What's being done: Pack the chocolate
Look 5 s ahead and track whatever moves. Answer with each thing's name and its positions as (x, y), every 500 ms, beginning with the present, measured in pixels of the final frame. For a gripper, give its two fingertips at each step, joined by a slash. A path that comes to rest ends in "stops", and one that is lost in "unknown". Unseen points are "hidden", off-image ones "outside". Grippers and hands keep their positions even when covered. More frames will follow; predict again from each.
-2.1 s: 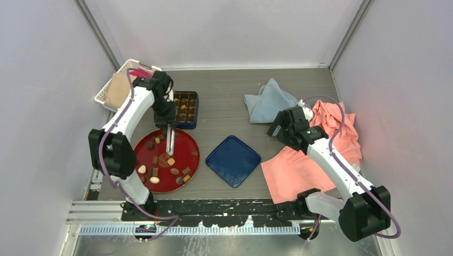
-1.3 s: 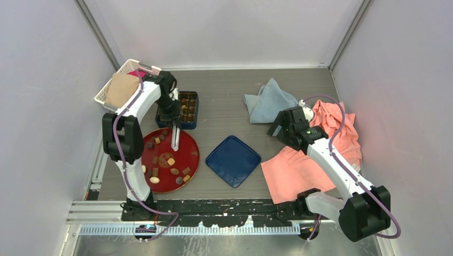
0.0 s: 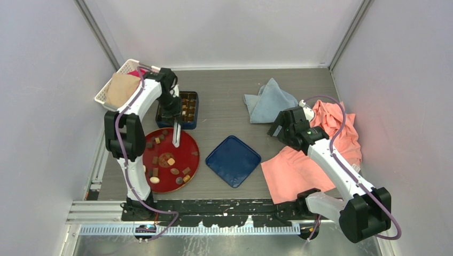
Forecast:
metal tongs: (177, 129) (174, 147) (171, 170) (168, 191) (171, 189) (174, 187) (177, 185) (177, 182) (177, 181) (176, 171) (177, 153)
robot's left gripper: (176, 126)/(181, 125) (161, 140)/(166, 139) (160, 170)/(167, 168) (165, 186)/(172, 184) (168, 188)/(176, 185) (171, 186)/(179, 184) (173, 180)/(181, 178) (173, 178)/(181, 176) (173, 177)/(180, 176) (174, 165)/(181, 164) (174, 144)/(181, 143)

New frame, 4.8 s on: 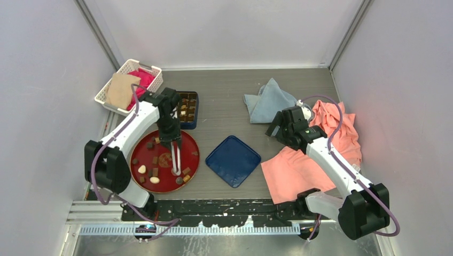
metal tongs: (176, 156) (179, 145) (179, 143) (179, 142) (179, 140) (176, 145) (173, 175) (165, 173) (161, 170) (163, 166) (162, 163)
robot's left gripper: (172, 150)/(179, 149) (176, 140)/(182, 139) (176, 138)/(183, 137) (176, 137)/(183, 136) (176, 136)/(183, 135) (173, 136)/(179, 136) (171, 168)/(176, 168) (162, 170)/(167, 169) (161, 166)/(166, 165) (160, 164)/(166, 162) (158, 161)/(164, 159)

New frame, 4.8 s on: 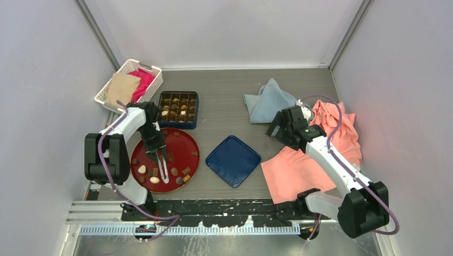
metal tongs: (162, 164) (161, 162) (161, 161) (162, 157) (163, 152) (178, 129) (186, 115) (187, 113) (186, 114) stops
robot's left gripper: (159, 163)/(165, 161) (157, 161)/(164, 158) (157, 160)/(164, 157) (158, 157)/(164, 155) (160, 150)/(165, 148) (180, 120)/(186, 119) (184, 111)/(189, 110) (186, 108)/(191, 107) (183, 113)/(189, 112) stops

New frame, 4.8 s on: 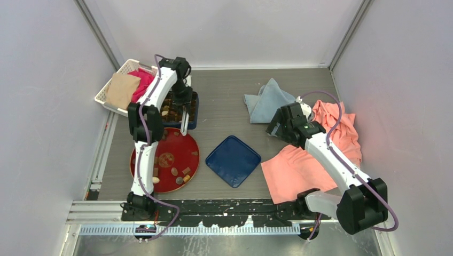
metal tongs: (185, 117) (186, 117) (187, 117) (187, 117) (188, 117) (189, 117) (189, 117) (187, 116) (189, 120) (208, 119) (220, 117)
robot's left gripper: (184, 115)/(189, 115) (185, 115)/(190, 115) (186, 115)/(191, 115) (186, 115)/(191, 115) (187, 115)/(192, 115) (188, 115)/(193, 115) (187, 115)/(193, 115) (186, 113)/(191, 113) (189, 110)/(194, 110) (214, 115)/(219, 116) (220, 114)/(223, 115)

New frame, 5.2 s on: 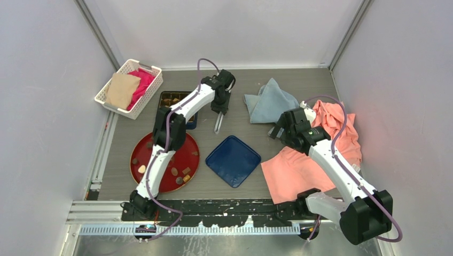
metal tongs: (221, 116) (222, 116) (221, 116) (210, 122) (183, 139) (170, 155) (159, 168) (157, 167) (156, 164) (156, 165) (155, 161)
robot's left gripper: (220, 113)/(224, 113) (219, 114)/(226, 115) (218, 114)/(225, 114) (215, 115)/(218, 115) (182, 133)/(186, 133) (160, 165)/(164, 165) (156, 168)/(162, 167) (154, 169)/(160, 167) (154, 166)/(161, 163) (154, 167)/(160, 163) (152, 163)/(160, 159)

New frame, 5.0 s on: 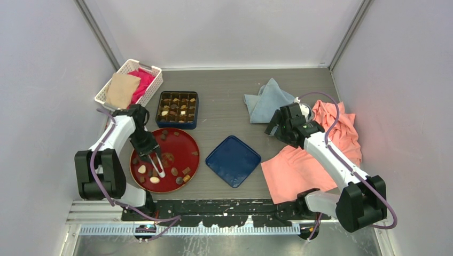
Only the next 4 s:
metal tongs: (155, 161) (155, 162) (154, 161) (154, 155) (167, 140) (180, 126) (184, 123) stops
robot's left gripper: (152, 163)/(159, 159) (151, 164)/(159, 159) (151, 163)/(158, 159) (150, 155)/(156, 151) (172, 126)/(179, 126) (181, 124)/(187, 124) stops

